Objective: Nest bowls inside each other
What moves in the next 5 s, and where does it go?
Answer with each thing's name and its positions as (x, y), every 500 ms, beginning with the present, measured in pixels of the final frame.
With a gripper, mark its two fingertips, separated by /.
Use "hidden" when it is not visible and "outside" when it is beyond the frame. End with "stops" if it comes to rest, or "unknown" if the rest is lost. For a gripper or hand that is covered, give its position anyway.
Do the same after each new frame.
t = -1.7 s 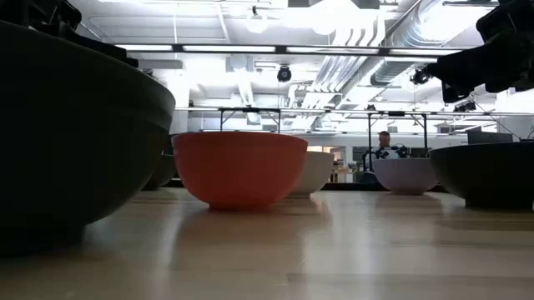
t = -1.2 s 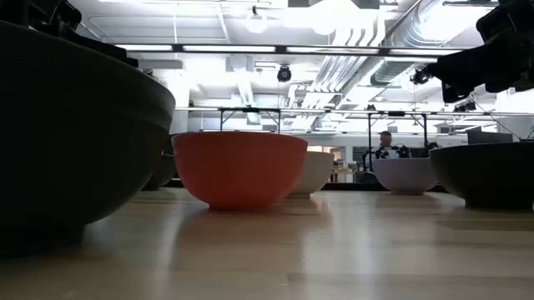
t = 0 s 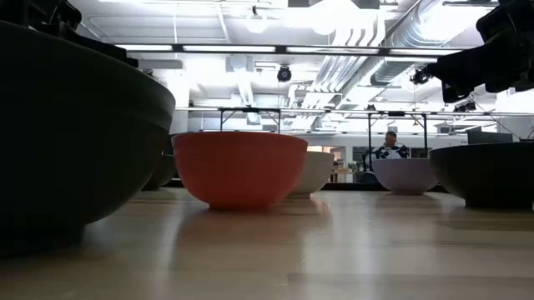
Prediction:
robot's right gripper: (436, 65)/(427, 70) (436, 65)/(427, 70) (436, 65)/(427, 70) (436, 63)/(427, 69) (428, 5)/(423, 14) (428, 12)/(431, 18) outside (427, 70)/(433, 70) (397, 111)/(398, 110) (392, 135)/(392, 135) (407, 152)/(409, 151)

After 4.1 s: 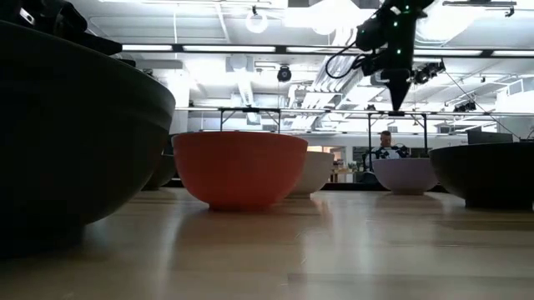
lavender bowl: (406, 176) (406, 176) (406, 176) (406, 176) (406, 176) (406, 176) (406, 176) (406, 176) (406, 176) (405, 176) (393, 175)
robot's right gripper: (393, 113)/(394, 112) (394, 140)/(395, 139) (406, 152)/(409, 151) (406, 152)/(410, 151) (403, 156)/(407, 156) (402, 157)/(405, 157) (403, 169)/(406, 168) (405, 169)/(408, 168) (401, 169)/(404, 169) (399, 165)/(403, 165) (398, 165)/(398, 165)

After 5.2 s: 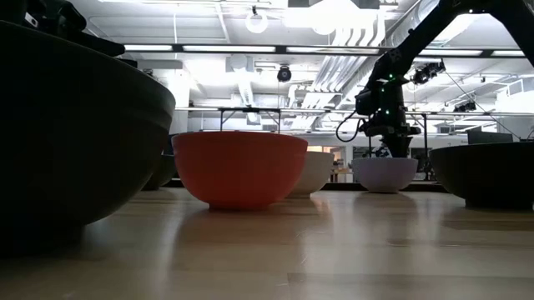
lavender bowl: (385, 174) (383, 172) (380, 170) (378, 171) (371, 175) stops
robot's right gripper: (397, 165)/(397, 165) (392, 161)/(392, 161) (393, 149)/(393, 149) (392, 153)/(392, 153) (387, 162)/(387, 162) (384, 161)/(387, 162) (383, 161)/(386, 162) (384, 161)/(387, 162) (386, 161)/(389, 161) (387, 166)/(389, 167) (388, 167)/(388, 167)

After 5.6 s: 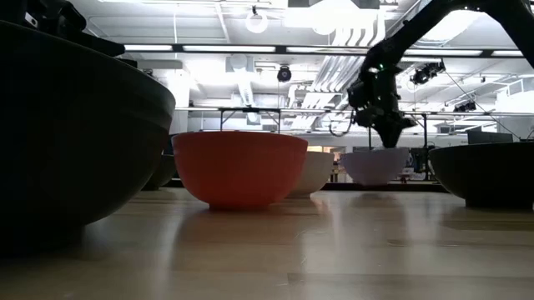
lavender bowl: (375, 167) (356, 140) (337, 113) (312, 91) (273, 78) (255, 91) (253, 117) (267, 134) (273, 141) (269, 148) (268, 150)
red bowl: (239, 169) (239, 169) (239, 169) (239, 169) (239, 169) (242, 168) (246, 167) (265, 168) (273, 169) (269, 169) (268, 169)
robot's right gripper: (387, 151)/(387, 151) (366, 123)/(366, 123) (345, 108)/(345, 108) (323, 95)/(323, 95) (295, 88)/(295, 88) (275, 100)/(275, 100) (272, 121)/(272, 121) (294, 138)/(294, 138) (299, 139)/(299, 139) (292, 139)/(295, 141) (273, 107)/(278, 113)

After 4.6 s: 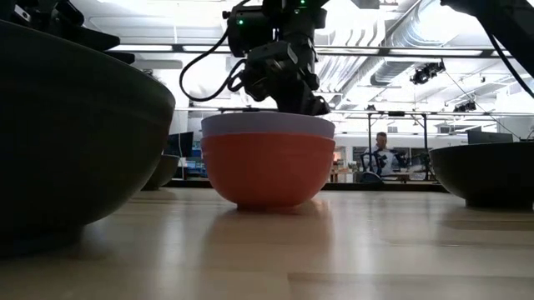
white bowl: hidden hidden hidden hidden hidden (297, 161) (286, 125) (276, 89) (267, 61) (264, 79) (263, 108)
robot's right gripper: (291, 138)/(296, 142) (277, 104)/(282, 109) (302, 129)/(307, 131) (309, 157)/(313, 158) (312, 162)/(312, 162) (318, 162)/(318, 162) (303, 123)/(303, 123) (293, 87)/(293, 87) (290, 74)/(290, 74) (286, 96)/(286, 96) (284, 116)/(284, 116)

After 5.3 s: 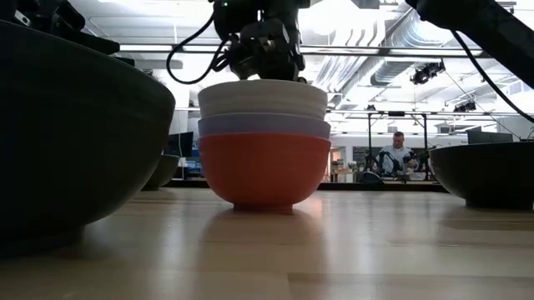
robot's left gripper: (134, 48)/(121, 33) (134, 48)/(121, 33) (135, 49)/(123, 34) (145, 84)/(149, 81) (134, 81)/(145, 80) (163, 106)/(175, 103) (149, 115)/(156, 117) (135, 128)/(140, 130) (134, 137)/(141, 140) (132, 146)/(138, 150) (136, 145)/(143, 149)
robot's right gripper: (282, 119)/(282, 119) (278, 134)/(278, 135) (269, 108)/(273, 115) (246, 31)/(246, 39) outside/(245, 0) (247, 2)/(249, 9) (258, 12)/(258, 19) outside outside outside outside

